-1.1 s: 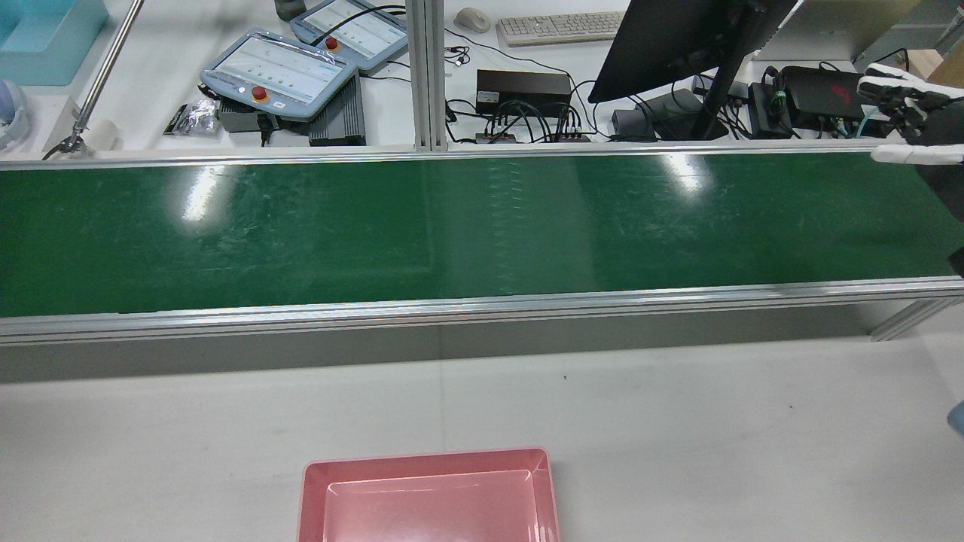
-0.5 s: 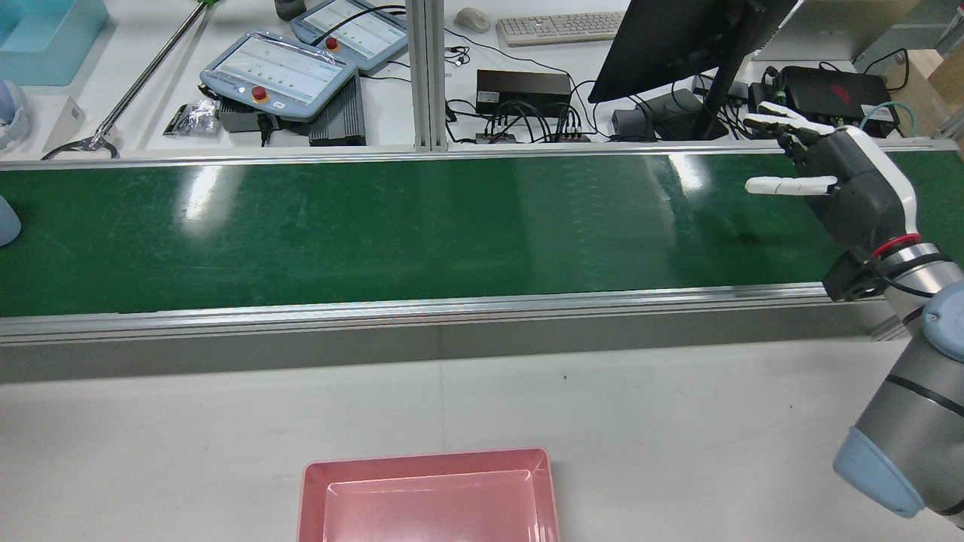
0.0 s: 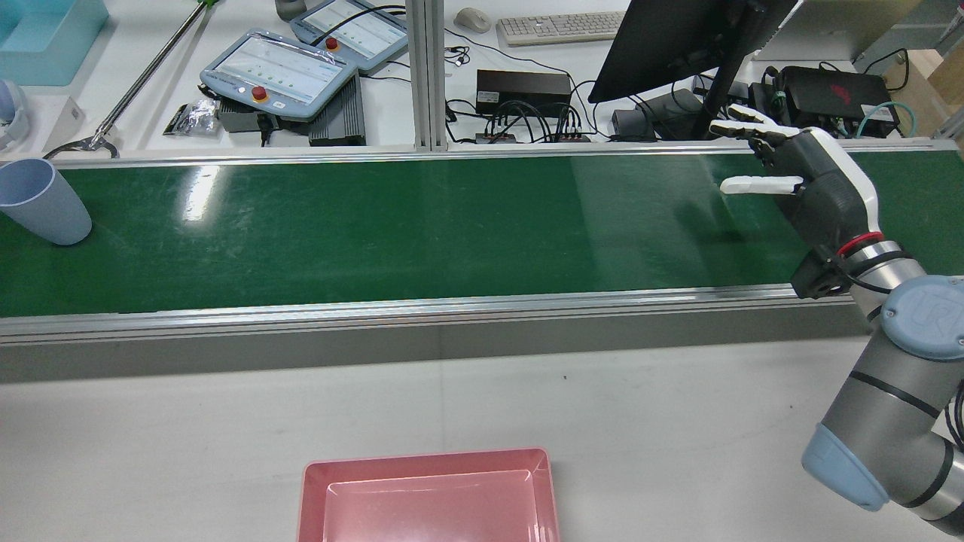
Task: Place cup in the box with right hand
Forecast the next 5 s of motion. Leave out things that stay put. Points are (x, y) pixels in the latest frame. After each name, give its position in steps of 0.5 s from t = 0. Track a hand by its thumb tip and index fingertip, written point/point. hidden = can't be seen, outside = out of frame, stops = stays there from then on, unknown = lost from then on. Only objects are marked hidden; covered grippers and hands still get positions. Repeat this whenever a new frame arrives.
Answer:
blue plastic cup: (42, 200) (122, 198) (199, 195) (276, 193) (356, 190) (432, 189) (510, 187) (577, 183) (638, 177) (700, 171) (707, 169)
right robot hand: (723, 185)/(712, 125) (714, 198)/(703, 137) (699, 198)/(691, 137) (684, 195)/(678, 136) (668, 201)/(667, 140) (666, 212)/(662, 142) (666, 211)/(660, 144) (670, 205)/(666, 143) (676, 197)/(676, 140) (682, 188)/(685, 138) (672, 185)/(668, 135)

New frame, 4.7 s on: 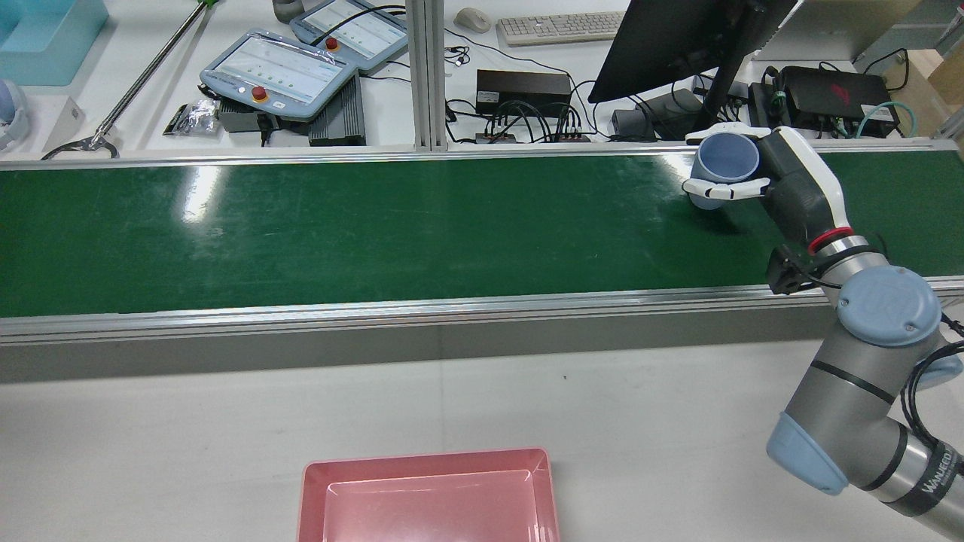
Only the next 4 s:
blue plastic cup: (721, 169) (698, 170) (646, 219) (553, 369) (496, 468) (465, 493) (447, 500) (456, 488) (462, 488)
right robot hand: (684, 185)/(688, 137) (665, 185)/(657, 134) (614, 241)/(593, 180) (521, 413)/(496, 339) (470, 516)/(440, 435) (478, 534)/(428, 440) (543, 466)/(484, 370) (666, 271)/(631, 192) (824, 167)/(779, 105)

